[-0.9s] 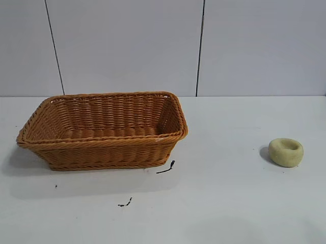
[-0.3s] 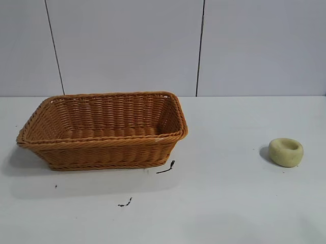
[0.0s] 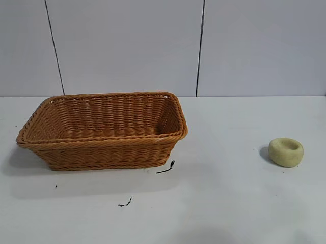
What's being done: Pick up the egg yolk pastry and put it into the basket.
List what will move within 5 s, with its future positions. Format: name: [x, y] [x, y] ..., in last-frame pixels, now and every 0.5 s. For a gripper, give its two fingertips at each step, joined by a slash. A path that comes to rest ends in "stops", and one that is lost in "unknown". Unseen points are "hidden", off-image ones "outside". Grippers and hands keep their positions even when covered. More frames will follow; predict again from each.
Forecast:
pale yellow egg yolk pastry: [286, 152] [286, 152] [286, 152] [286, 152] [285, 151] [276, 86] [213, 49] [155, 87] [127, 120] [126, 126] [125, 132]
black robot gripper: outside [302, 101]/[325, 99] [277, 125]/[319, 123] [260, 151]/[307, 149] [272, 156]/[294, 150] [268, 92]/[283, 83] [206, 55]/[219, 45] [149, 93]/[161, 83] [120, 128]/[132, 117] [156, 95]/[180, 89] [192, 63]/[227, 60]

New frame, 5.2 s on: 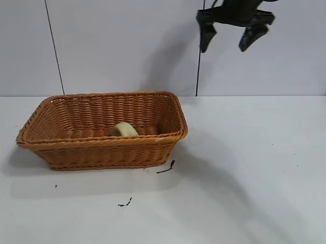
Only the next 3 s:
black robot gripper: [203, 52]/[242, 51] [259, 45]/[297, 46] [294, 35]/[325, 36] outside outside outside outside

